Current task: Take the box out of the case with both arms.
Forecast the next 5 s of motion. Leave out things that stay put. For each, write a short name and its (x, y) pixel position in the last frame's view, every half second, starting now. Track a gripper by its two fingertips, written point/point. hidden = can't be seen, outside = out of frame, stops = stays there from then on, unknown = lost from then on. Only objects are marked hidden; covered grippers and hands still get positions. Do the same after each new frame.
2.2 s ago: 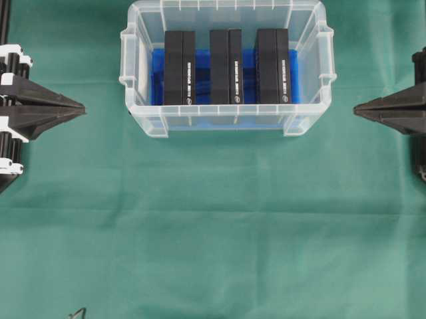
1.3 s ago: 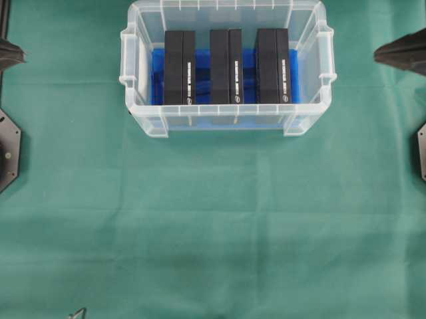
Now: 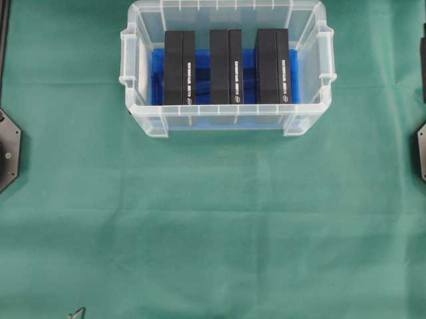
robot's left gripper: outside outside/(2, 117) (6, 115)/(10, 115) (8, 58)/(12, 58) (5, 57)/(16, 58) outside/(36, 60) outside/(37, 63) (6, 59)/(60, 60) (60, 45)/(115, 49) (129, 40)/(182, 46) (151, 45)/(202, 49)
robot's right gripper: outside outside outside (425, 34)/outside outside (404, 44)/outside (403, 42)/outside (373, 41)/(425, 46) (316, 44)/(367, 45) (268, 38)/(318, 38) (257, 42)/(307, 42)

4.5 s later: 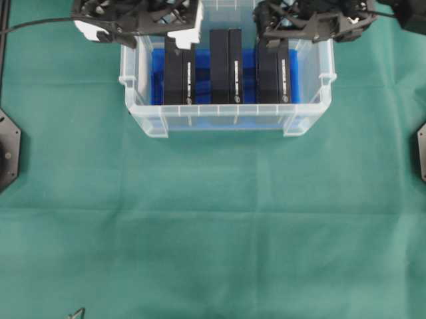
robot's left gripper: (130, 40)/(183, 46) (152, 45)/(203, 50) (154, 48)/(204, 53) (156, 48)/(206, 53) (154, 49)/(205, 54) (154, 50)/(204, 55) (153, 52)/(202, 58) (153, 63)/(200, 66) (155, 63)/(201, 66) (153, 66)/(198, 69) (151, 67)/(195, 71)
robot's right gripper: (267, 38)/(317, 39) (257, 43)/(306, 42) (257, 44)/(306, 42) (257, 43)/(305, 42) (255, 42)/(304, 41) (254, 45)/(303, 43) (254, 46)/(302, 44) (255, 54)/(302, 51) (251, 60)/(297, 57) (249, 63)/(294, 59) (251, 68)/(295, 63)

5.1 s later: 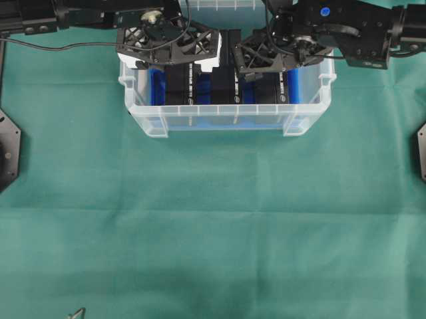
black box: (181, 73) (176, 74) (176, 74) (176, 73) (178, 68) (181, 63) (182, 53) (179, 43) (177, 34) (174, 24) (173, 23)
black box: (271, 72) (266, 73) (268, 73) (271, 72) (275, 67) (280, 61) (284, 53) (287, 43) (291, 34) (295, 24) (296, 23)
robot's left gripper: (149, 68)/(194, 73) (142, 70)/(187, 77) (151, 72)/(184, 77) (152, 72)/(185, 76) (154, 70)/(187, 74) (161, 53)/(196, 58) (160, 29)/(199, 33) (146, 5)/(189, 10) outside stops
robot's right gripper: (251, 68)/(295, 63) (250, 70)/(293, 65) (261, 70)/(294, 66) (262, 71)/(295, 67) (265, 69)/(298, 65) (266, 44)/(302, 41) (267, 27)/(306, 24) outside outside stops

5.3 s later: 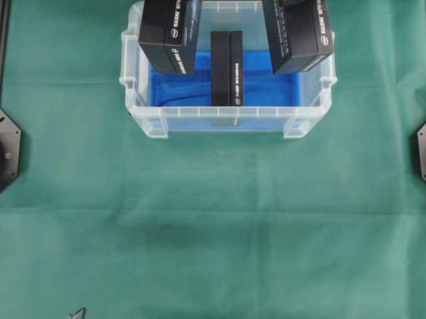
black box: (173, 23) (173, 24) (175, 33) (180, 74) (185, 135) (176, 197) (170, 212) (161, 209) (159, 207) (160, 204) (164, 203)
black box: (296, 23) (296, 25) (299, 33) (303, 76) (308, 141) (318, 196) (312, 213) (307, 216) (306, 217) (306, 217) (298, 218)
robot's left gripper: outside outside outside (158, 31)/(204, 43) (160, 111)/(206, 126) (141, 194)/(192, 200) (137, 204)/(187, 210) (128, 201)/(177, 207) (128, 198)/(177, 203) (128, 196)/(177, 201) (130, 194)/(177, 200)
robot's right gripper: outside outside outside (278, 48)/(326, 45) (290, 124)/(339, 121) (301, 183)/(350, 171) (294, 200)/(342, 189) (289, 202)/(338, 193) (289, 202)/(338, 194) (290, 202)/(338, 194) (283, 205)/(330, 196)

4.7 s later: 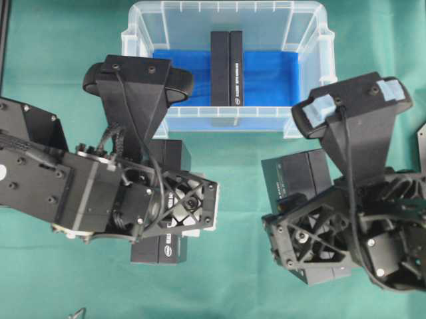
black box: (161, 201) (166, 205) (162, 203) (169, 216) (174, 227) (175, 229) (176, 231) stops
black box: (306, 217) (294, 219) (276, 223) (275, 223) (273, 223) (272, 221) (271, 220) stops
robot's left gripper: (129, 193)/(178, 199) (138, 199)/(183, 204) (136, 205)/(174, 206) (143, 224)/(179, 226) (150, 229)/(185, 232) (144, 229)/(192, 233) (149, 230)/(200, 235) (131, 193)/(191, 201) (131, 187)/(192, 195) (131, 186)/(192, 195) (70, 188)/(131, 195)
robot's right gripper: (290, 202)/(338, 194) (279, 207)/(323, 198) (263, 212)/(300, 209) (260, 212)/(295, 210) (261, 213)/(298, 210) (256, 214)/(303, 210) (253, 213)/(304, 207) (258, 196)/(316, 186) (266, 180)/(328, 169) (268, 180)/(329, 168) (345, 180)/(410, 167)

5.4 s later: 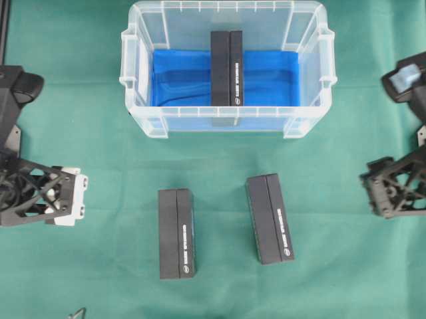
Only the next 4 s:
robot's left gripper: (14, 187)/(75, 191) (10, 186)/(71, 189) (12, 178)/(73, 181) (20, 123)/(80, 124) (5, 59)/(64, 61) outside/(55, 33) outside/(55, 37) stops
robot's right gripper: (381, 167)/outside (386, 167)/outside (385, 161)/outside (387, 107)/outside (377, 31)/outside (374, 14)/outside (371, 16)/outside (370, 19)/outside (369, 20)/(425, 14)

